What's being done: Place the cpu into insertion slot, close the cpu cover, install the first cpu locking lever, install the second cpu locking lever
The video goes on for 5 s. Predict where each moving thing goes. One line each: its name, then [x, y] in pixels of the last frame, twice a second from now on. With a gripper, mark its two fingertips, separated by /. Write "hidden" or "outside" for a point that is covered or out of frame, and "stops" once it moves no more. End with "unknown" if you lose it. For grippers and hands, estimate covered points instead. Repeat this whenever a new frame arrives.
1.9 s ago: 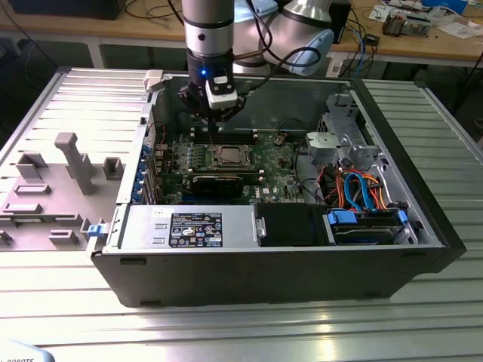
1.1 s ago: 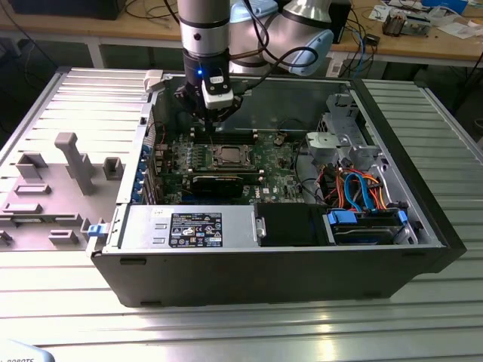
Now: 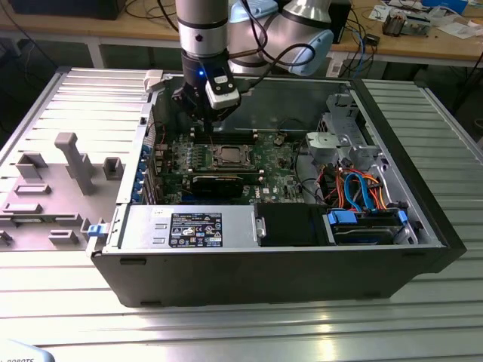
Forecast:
gripper: [209, 134]/[209, 134] [209, 134]/[209, 134] [208, 134]/[208, 134] [205, 134]/[205, 134] [204, 134]/[204, 134] [202, 134]/[202, 134] [202, 131]/[202, 131] [202, 130]/[202, 130] stops

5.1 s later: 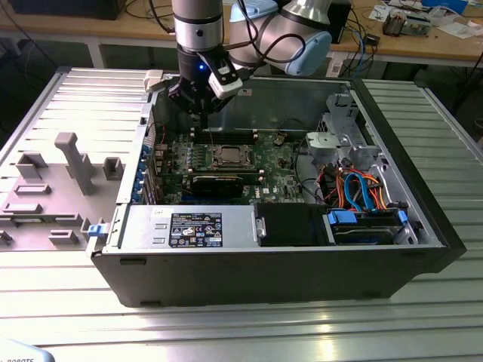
thin metal CPU locking lever: [211, 136] [211, 136] [212, 135] [213, 135] [215, 135] [218, 136] [222, 136] [225, 137] stops
gripper: [204, 127]/[204, 127] [205, 127]/[205, 127] [206, 127]/[206, 127] [209, 127]/[209, 127] [210, 128]/[210, 128] [212, 128]/[212, 128] [213, 128]/[213, 128] [215, 128]/[214, 128] stops

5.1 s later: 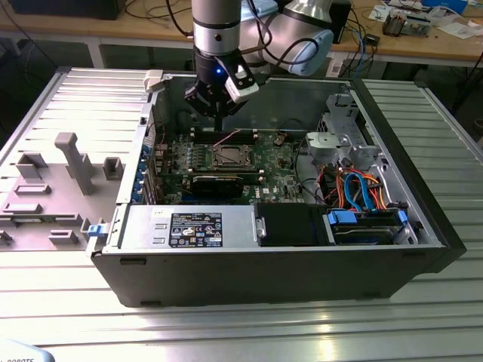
gripper: [219, 130]/[218, 130] [220, 133]/[220, 133] [224, 134]/[223, 134] [225, 133]/[224, 133] [226, 132]/[226, 132] [229, 133]/[228, 133] [231, 134]/[231, 134] [233, 136]/[233, 136] [235, 139]/[235, 139] stops

